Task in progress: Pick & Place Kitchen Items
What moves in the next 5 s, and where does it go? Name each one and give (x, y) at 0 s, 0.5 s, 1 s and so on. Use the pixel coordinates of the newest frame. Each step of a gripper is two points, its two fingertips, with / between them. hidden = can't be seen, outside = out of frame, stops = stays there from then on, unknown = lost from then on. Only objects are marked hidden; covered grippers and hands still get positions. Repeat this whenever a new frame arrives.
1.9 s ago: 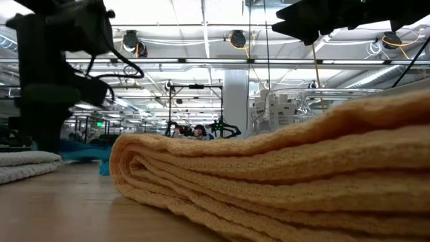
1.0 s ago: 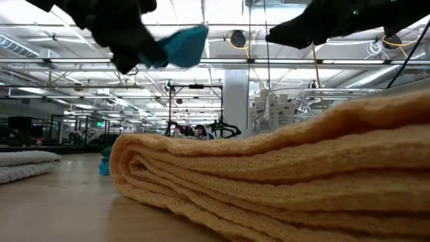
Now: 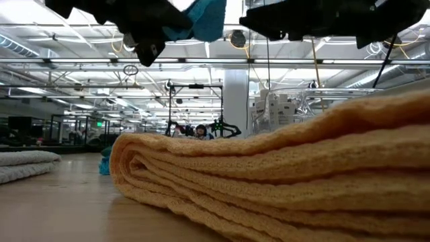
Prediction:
blue sponge: (202, 18) (216, 19) (232, 18) (246, 17) (247, 21) (249, 19) (259, 11) (270, 0) (269, 0) (270, 3) (279, 8)
robot's left gripper: (192, 32)/(190, 24) (209, 27)/(208, 18) (231, 22)/(230, 12) (243, 22)/(241, 12) (241, 24)/(239, 14) (230, 43)/(227, 11) (192, 41)/(196, 13) (154, 65)/(164, 58) (157, 65)/(164, 61) (130, 52)/(125, 34) (125, 52)/(120, 31)
robot's right gripper: (247, 13)/(241, 20) (250, 7)/(241, 14) (249, 9)/(241, 16) (256, 6)/(245, 13) (253, 11)/(250, 13) (259, 9)/(259, 9) (277, 3)/(277, 3) outside outside outside (291, 7)/(291, 7)

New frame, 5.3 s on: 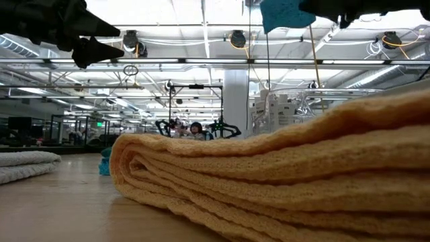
blue sponge: (288, 9) (310, 0) hidden hidden (398, 14) (414, 67) (418, 81) (423, 75) hidden hidden hidden
robot's left gripper: (125, 52)/(120, 31) (125, 52)/(120, 31) (125, 54)/(121, 32) (127, 59)/(123, 38) (124, 63)/(128, 47) (124, 63)/(128, 48) (124, 63)/(128, 48) (124, 64)/(128, 48) (124, 63)/(128, 47) (124, 71)/(131, 50) (143, 70)/(137, 39)
robot's right gripper: (301, 7)/(301, 7) outside outside outside outside (419, 52)/(419, 52) (411, 81)/(408, 82) outside/(411, 72) outside/(419, 38) outside outside

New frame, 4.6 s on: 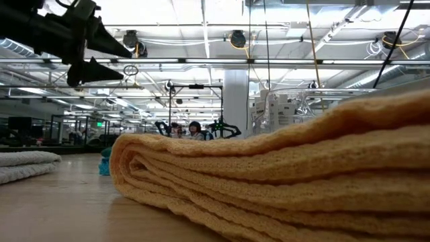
blue sponge: (131, 166) (131, 166) (131, 166) (129, 166) (117, 164) (105, 163) (97, 162) (99, 162) (105, 161) (111, 159) (118, 143)
robot's left gripper: (125, 76)/(132, 54) (145, 72)/(135, 39) (164, 93)/(140, 72) (170, 125)/(169, 125) (164, 154)/(163, 154) (118, 168)/(118, 169) (135, 124)/(135, 123) (104, 139)/(88, 143) (111, 162)/(91, 166) (111, 166)/(94, 170) (95, 162)/(94, 162)

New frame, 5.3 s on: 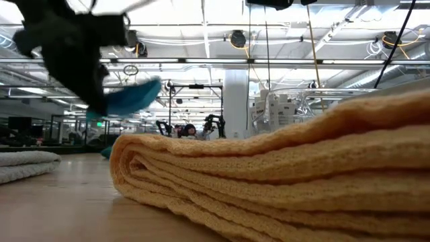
blue sponge: (126, 100) (178, 35) (198, 27) (200, 29) (203, 27) (207, 26) (212, 24) (281, 12) (392, 21) (410, 60) (406, 75)
robot's left gripper: (107, 117)/(106, 117) (169, 47)/(170, 47) (186, 45)/(187, 45) (186, 46)/(187, 46) (188, 46)/(189, 46) (189, 45)/(191, 46) (182, 50)/(194, 49) (188, 52)/(199, 47) (189, 62)/(202, 54) (192, 70)/(203, 62) (192, 71)/(202, 65)
robot's right gripper: outside outside/(246, 2) (231, 9)/(232, 19) (212, 14)/(215, 24) (210, 16)/(212, 28) (211, 24)/(212, 27) (221, 21)/(221, 21) (270, 0)/(270, 0) outside outside (410, 74)/(410, 75)

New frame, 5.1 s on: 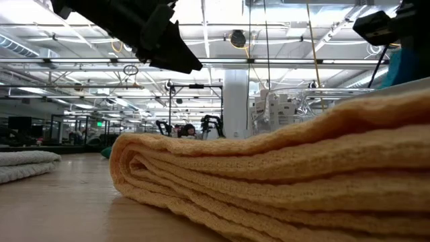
blue sponge: (406, 77) (417, 79) (428, 80) hidden hidden hidden hidden hidden hidden hidden hidden
gray bin: (410, 128) (410, 128) (410, 128) (410, 128) (410, 128) (405, 127) (393, 125) stops
robot's left gripper: (192, 70)/(202, 66) (195, 73)/(203, 68) (193, 77)/(201, 71) (191, 78)/(200, 73) (191, 79)/(200, 73) (191, 79)/(200, 74) (191, 79)/(200, 74) (190, 80)/(197, 72) (160, 112)/(147, 120) (164, 151)/(144, 173) (172, 149)/(165, 162)
robot's right gripper: (402, 77)/(402, 77) (412, 75)/(404, 76) outside/(411, 62) outside/(425, 28) (410, 73)/(399, 75) (351, 110)/(349, 110) (318, 106)/(317, 106) (326, 38)/(325, 38) outside outside outside

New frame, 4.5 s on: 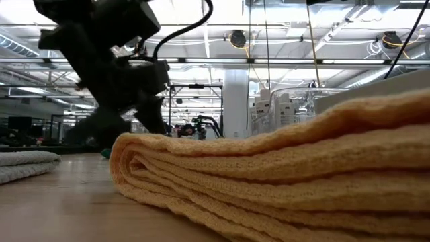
folded white towel: hidden hidden (196, 128) (211, 99) (207, 91) (204, 93) (216, 80) (236, 50) (259, 13) (251, 15) (251, 17)
robot's left gripper: (164, 151)/(144, 173) (172, 149)/(165, 162) (168, 139)/(168, 140) (192, 57)/(193, 56) (188, 52)/(189, 52) (189, 53)/(190, 52) (184, 47)/(186, 44) outside outside outside outside/(237, 9)
robot's right gripper: outside outside outside (240, 20)/(237, 24) (208, 43)/(213, 55) (201, 71)/(209, 75) (208, 66)/(208, 66) (242, 22)/(242, 22) outside outside outside

